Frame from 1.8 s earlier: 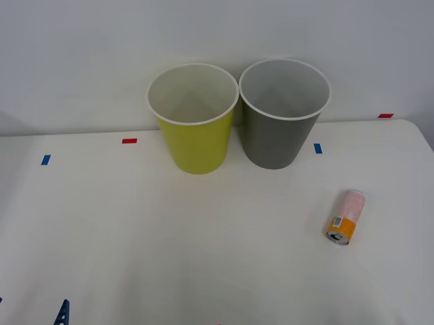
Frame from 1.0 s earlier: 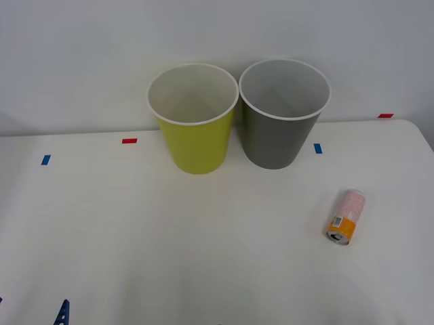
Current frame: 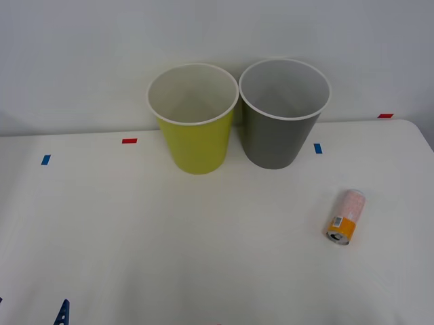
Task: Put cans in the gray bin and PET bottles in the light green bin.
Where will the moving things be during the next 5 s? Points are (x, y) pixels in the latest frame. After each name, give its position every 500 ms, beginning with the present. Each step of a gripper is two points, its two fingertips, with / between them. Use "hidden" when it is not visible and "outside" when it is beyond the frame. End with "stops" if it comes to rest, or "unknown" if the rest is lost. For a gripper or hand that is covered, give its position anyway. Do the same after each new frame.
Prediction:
robot's right gripper: outside outside outside outside (368, 312)/(428, 314) (372, 272)/(430, 278) (388, 248)/outside (395, 229)/outside (383, 217)/(428, 250) (367, 207)/(407, 243) (350, 205)/(388, 238)

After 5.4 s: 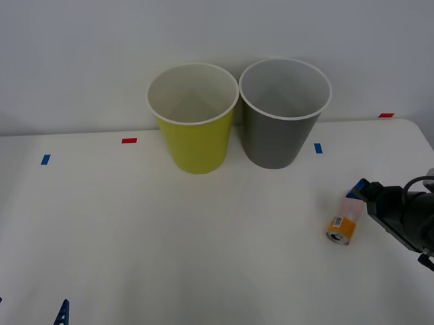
pink and orange can: (346, 217) (346, 217) (346, 217) (346, 217) (346, 217) (346, 217) (346, 217) (346, 217) (349, 216) (352, 215) (356, 213)
robot's right gripper: (350, 195)/(387, 227) (356, 189)/(395, 219) (348, 185)/(385, 214) (346, 188)/(385, 214) (340, 189)/(378, 214) (340, 191)/(377, 215) (332, 200)/(371, 220) (326, 201)/(364, 221) (333, 205)/(358, 218) (350, 213)/(350, 214) (352, 202)/(353, 202)

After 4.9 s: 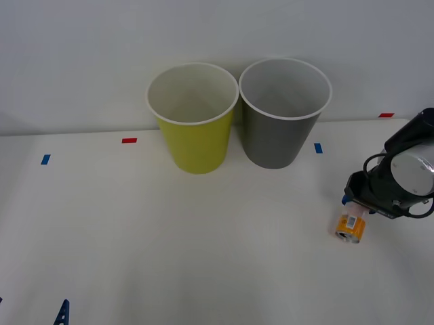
pink and orange can: (355, 215) (365, 204) (380, 184) (396, 159) (389, 106) (362, 46) (330, 24) (312, 18) (301, 16) (294, 36) (279, 123)
robot's right gripper: (352, 205)/(353, 205) (362, 192)/(362, 192) (374, 173)/(375, 173) (392, 141)/(393, 142) (381, 84)/(382, 84) (354, 22)/(355, 22) (322, 4)/(323, 4) (306, 1)/(307, 1) (295, 3)/(296, 3) (277, 7)/(305, 1) (262, 12)/(313, 1)

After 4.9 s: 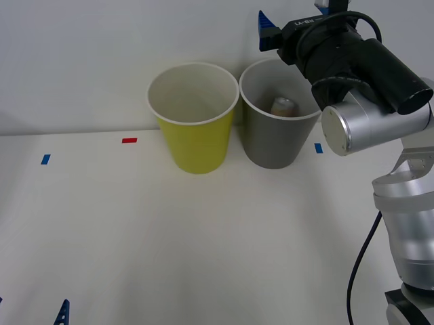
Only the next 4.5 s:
robot's right gripper: (262, 12)/(313, 1) (279, 11)/(333, 2) (330, 35)/(389, 33) (352, 78)/(411, 81) (354, 121)/(412, 123) (363, 168)/(425, 167) (379, 207)/outside (377, 248)/outside (379, 263)/outside (379, 264)/outside

